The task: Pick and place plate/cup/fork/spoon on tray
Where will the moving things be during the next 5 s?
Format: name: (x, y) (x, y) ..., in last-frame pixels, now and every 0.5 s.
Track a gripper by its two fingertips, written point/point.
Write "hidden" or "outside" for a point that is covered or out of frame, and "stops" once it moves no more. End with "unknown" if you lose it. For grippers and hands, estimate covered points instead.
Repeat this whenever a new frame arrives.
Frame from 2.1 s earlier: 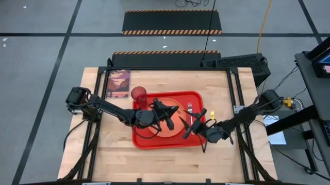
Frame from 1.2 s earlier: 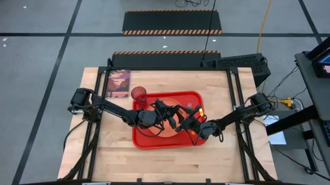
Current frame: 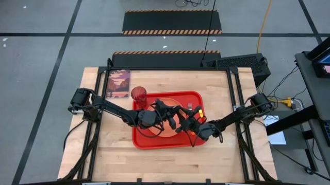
spoon with orange handle: (179, 109) (179, 110) (179, 111) (186, 113) (192, 117) (192, 117) (193, 112) (197, 114) stops
robot's left gripper: (180, 107)/(180, 107) (180, 107)/(180, 108) (180, 110)/(182, 114) (171, 114)/(174, 120) (165, 118)/(167, 126) (164, 124)/(165, 131) (161, 130)/(162, 138) stops
robot's right gripper: (176, 109)/(179, 106) (177, 108)/(178, 107) (179, 112)/(180, 111) (187, 113)/(189, 112) (192, 117)/(193, 116) (185, 123)/(186, 122) (190, 113)/(191, 112) (194, 114)/(195, 113) (195, 115)/(196, 115) stops

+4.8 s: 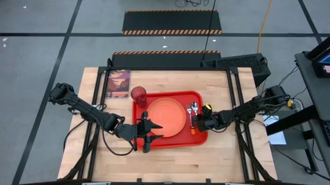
robot's left gripper: (163, 128)/(164, 136) (163, 128)/(164, 136) (162, 127)/(162, 135) (155, 127)/(156, 135) (143, 125)/(143, 126) (142, 134)/(142, 134) (138, 129)/(138, 130) (138, 124)/(138, 125) (136, 121)/(136, 122) (134, 121)/(134, 121) (133, 120)/(133, 120)
robot's right gripper: (195, 116)/(197, 115) (195, 114)/(197, 114) (192, 116)/(193, 113) (197, 119)/(197, 118) (201, 118)/(201, 118) (202, 116)/(202, 116) (202, 118)/(202, 118) (203, 117)/(203, 117) (206, 116)/(206, 116) stops

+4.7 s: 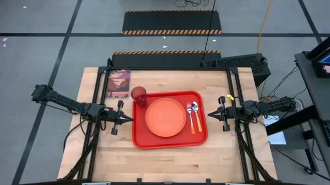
robot's left gripper: (134, 121)/(134, 121) (133, 120)/(133, 120) (133, 120)/(133, 120) (133, 121)/(133, 121) (134, 115)/(134, 116) (129, 115)/(129, 115) (130, 113)/(130, 113) stops

